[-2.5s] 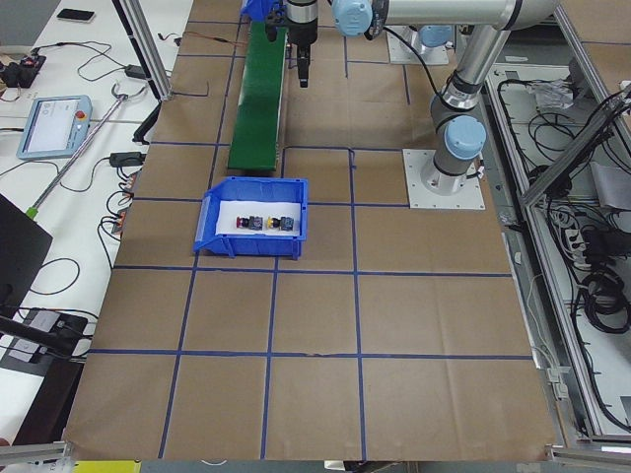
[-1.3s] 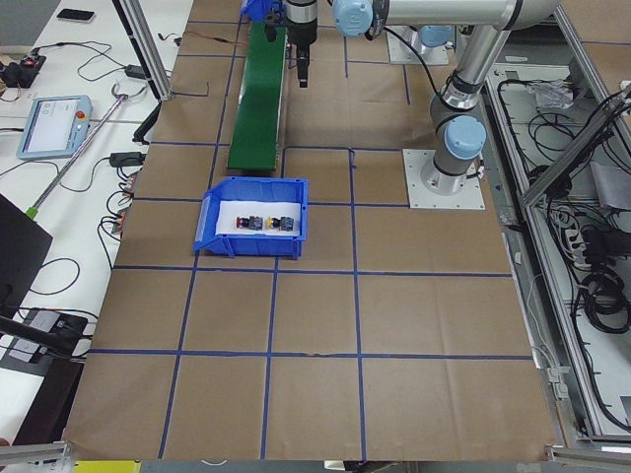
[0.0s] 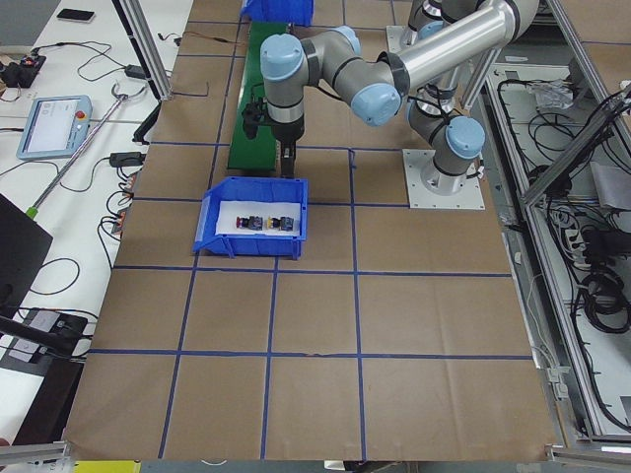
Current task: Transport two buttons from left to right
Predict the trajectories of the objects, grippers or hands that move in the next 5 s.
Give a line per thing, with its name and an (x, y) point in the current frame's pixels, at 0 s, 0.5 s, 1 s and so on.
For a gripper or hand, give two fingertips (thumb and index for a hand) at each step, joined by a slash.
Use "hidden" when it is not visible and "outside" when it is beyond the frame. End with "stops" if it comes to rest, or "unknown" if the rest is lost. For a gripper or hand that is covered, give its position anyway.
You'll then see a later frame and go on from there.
yellow push button: (280, 224) (280, 224) (280, 224) (280, 224) (280, 224) (280, 224) (277, 217) (273, 209) (267, 197) (255, 167) (245, 139)
robot's left gripper: (290, 178)/(292, 151) (280, 208)/(282, 181) (275, 222)/(277, 196) (281, 229)/(283, 204) (283, 234)/(285, 210) (282, 237)/(284, 214) (279, 231)/(280, 220) (274, 224)/(275, 213) (269, 206)/(271, 194) (255, 173)/(257, 161) (246, 143)/(247, 132)

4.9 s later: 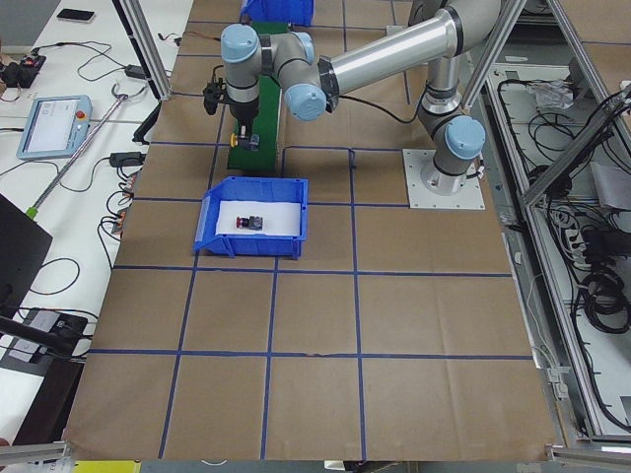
yellow push button: (245, 142) (246, 126) (249, 128) (250, 127) (251, 123) (252, 119) (252, 115) hidden hidden hidden (255, 97)
robot's left gripper: (247, 147)/(248, 136) (248, 132)/(250, 123) (252, 136)/(253, 128) (249, 135)/(250, 118) (245, 124)/(246, 105) (236, 116)/(237, 96) (230, 151)/(234, 128) (235, 192)/(241, 166) (240, 214)/(246, 188) (243, 221)/(248, 196) (247, 230)/(251, 206)

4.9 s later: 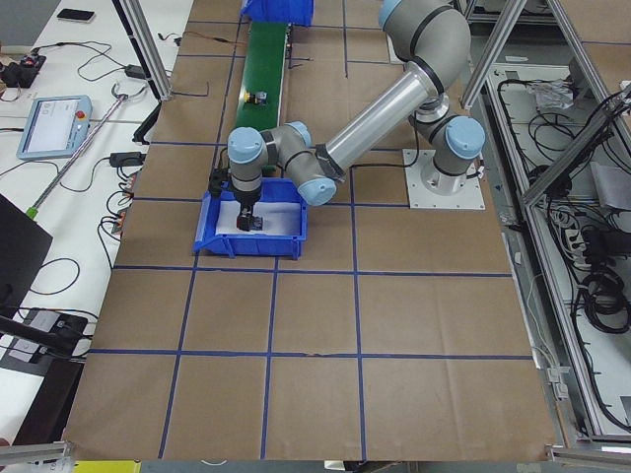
yellow push button: (255, 98) (255, 94) (256, 90) (257, 86) (257, 83) hidden hidden hidden hidden hidden hidden
red push button: (249, 223) (249, 223) (249, 222) (248, 219) (246, 210) (244, 183) (242, 156) (246, 145) (251, 135) stops
robot's left gripper: (247, 229)/(251, 205) (247, 234)/(251, 211) (247, 235)/(251, 213) (246, 229)/(248, 219) (245, 217)/(247, 207) (245, 194)/(247, 183) (240, 162)/(243, 152) (246, 134)/(249, 125) (254, 132)/(256, 123) (252, 144)/(253, 135) (248, 149)/(250, 140)
robot's right gripper: outside outside outside outside outside outside outside outside outside outside (279, 7)/outside

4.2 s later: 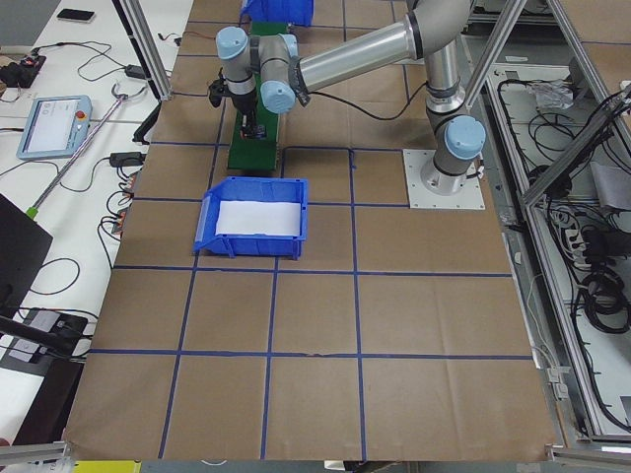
red push button: (252, 131) (251, 135) (249, 139) (249, 140) (250, 136) (250, 132) (250, 127) (251, 123) (252, 119) (252, 115) (253, 111)
robot's left gripper: (253, 137)/(254, 128) (250, 146)/(252, 138) (246, 148)/(248, 139) (241, 143)/(245, 123) (252, 121)/(255, 101) (279, 96)/(283, 76) (301, 91)/(304, 71) stops
robot's right gripper: outside (276, 0)/outside (278, 11)/outside (266, 21)/(271, 11) (258, 38)/(263, 27) (259, 48)/(264, 37) (261, 53)/(265, 44) (257, 33)/(259, 27) outside outside outside

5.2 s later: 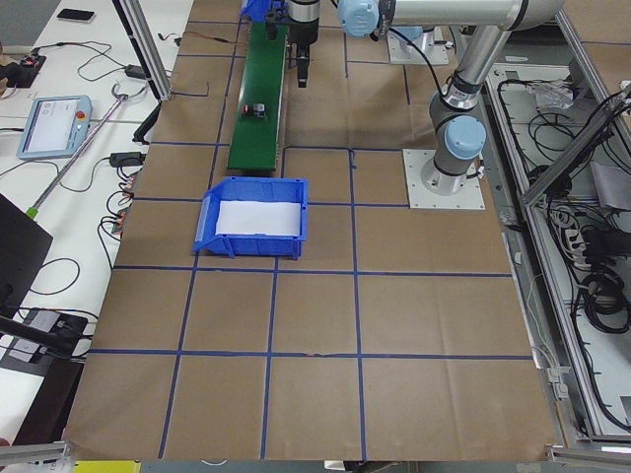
red push button: (253, 109) (254, 106) (254, 102) (254, 98) (255, 94) (256, 90) (256, 86) (257, 82) (258, 78) (258, 74) (259, 70)
robot's right gripper: outside (293, 5)/(293, 1) (296, 9)/(297, 5) (295, 5)/outside outside outside outside outside outside outside outside

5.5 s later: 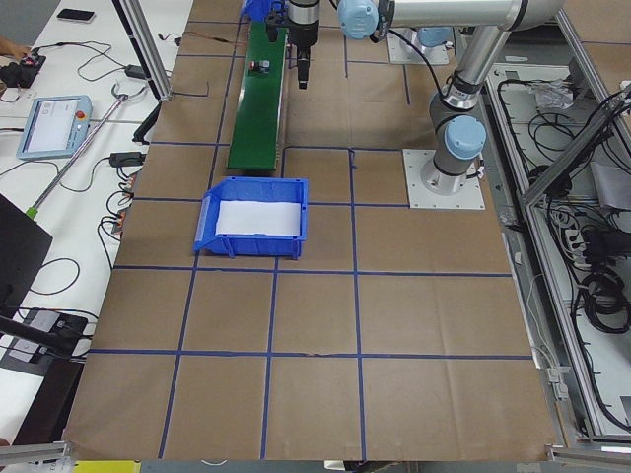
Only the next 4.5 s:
red push button: (259, 66) (260, 62) (260, 58) (261, 55) (261, 50) (262, 47) (262, 43) (262, 39) hidden hidden
human hand: (19, 60)/(31, 53) outside outside outside outside outside outside outside outside (9, 65)/(19, 63)
robot's right gripper: outside outside (266, 12)/outside (261, 27)/(265, 16) (262, 40)/(266, 30) (260, 45)/(264, 35) (262, 51)/(265, 40) (263, 44)/(264, 38) (262, 2)/outside outside

